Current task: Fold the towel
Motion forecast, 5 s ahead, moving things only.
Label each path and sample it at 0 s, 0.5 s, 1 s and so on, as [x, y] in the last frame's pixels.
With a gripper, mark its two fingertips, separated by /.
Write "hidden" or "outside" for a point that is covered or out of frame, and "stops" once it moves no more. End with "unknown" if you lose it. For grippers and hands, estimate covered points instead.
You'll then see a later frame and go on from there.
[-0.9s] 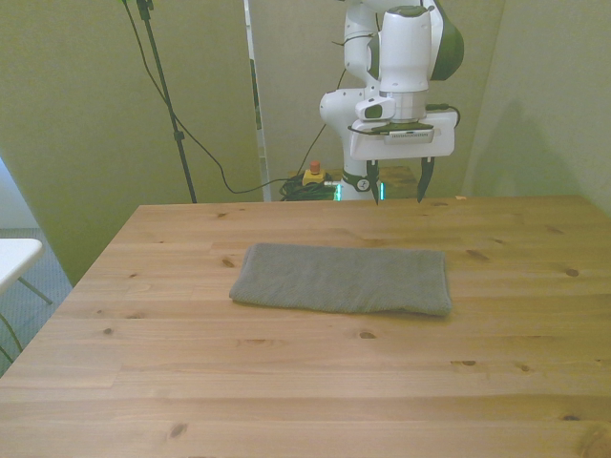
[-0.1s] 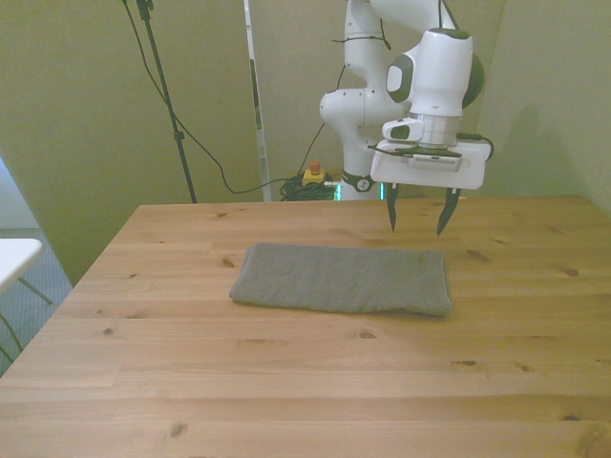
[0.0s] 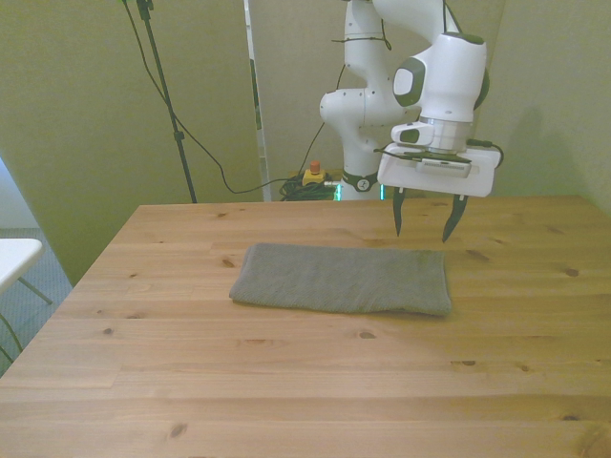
gripper: [401, 234]/[443, 241] [413, 261]/[454, 278] [414, 275]/[456, 292] [394, 266]/[433, 284] [373, 262]/[411, 281] [375, 263]/[408, 279] [383, 266]/[404, 277] [398, 270]/[400, 271] [404, 261]/[405, 262] [407, 257]/[408, 258] [395, 244]/[397, 244]

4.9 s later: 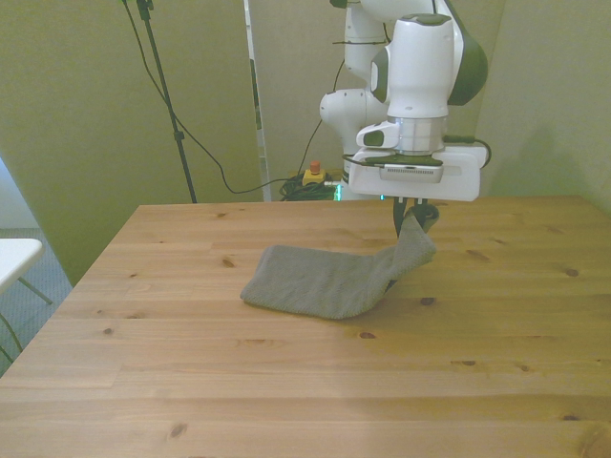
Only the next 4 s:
gray towel: [342, 273] [333, 267] [325, 264] [316, 261] [305, 261] [297, 265] [297, 269] stops
gripper: [402, 246]/[403, 246] [369, 235]/[370, 235] [353, 223]/[355, 223] [334, 222]/[335, 222] [296, 230]/[297, 230] [294, 236]/[299, 236] [294, 214]/[317, 211] [307, 182]/[347, 182] [356, 190]/[399, 192]

